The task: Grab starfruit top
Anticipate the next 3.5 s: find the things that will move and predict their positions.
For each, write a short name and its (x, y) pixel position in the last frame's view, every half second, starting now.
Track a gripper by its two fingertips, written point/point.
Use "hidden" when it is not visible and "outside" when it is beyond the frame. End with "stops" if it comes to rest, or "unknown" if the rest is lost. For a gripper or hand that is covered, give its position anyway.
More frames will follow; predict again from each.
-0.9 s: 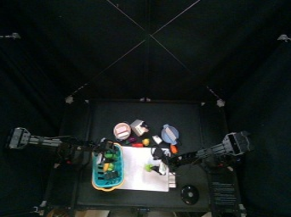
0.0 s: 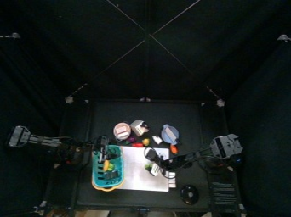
green starfruit: (149, 168) (149, 166) (149, 164) (149, 161) stops
robot's right gripper: (146, 170)/(150, 162) (147, 170)/(152, 162) (147, 169)/(151, 162) (149, 164)/(153, 158) (149, 163)/(152, 156) (144, 161)/(149, 153) (144, 159)/(149, 151) (144, 159)/(148, 152)

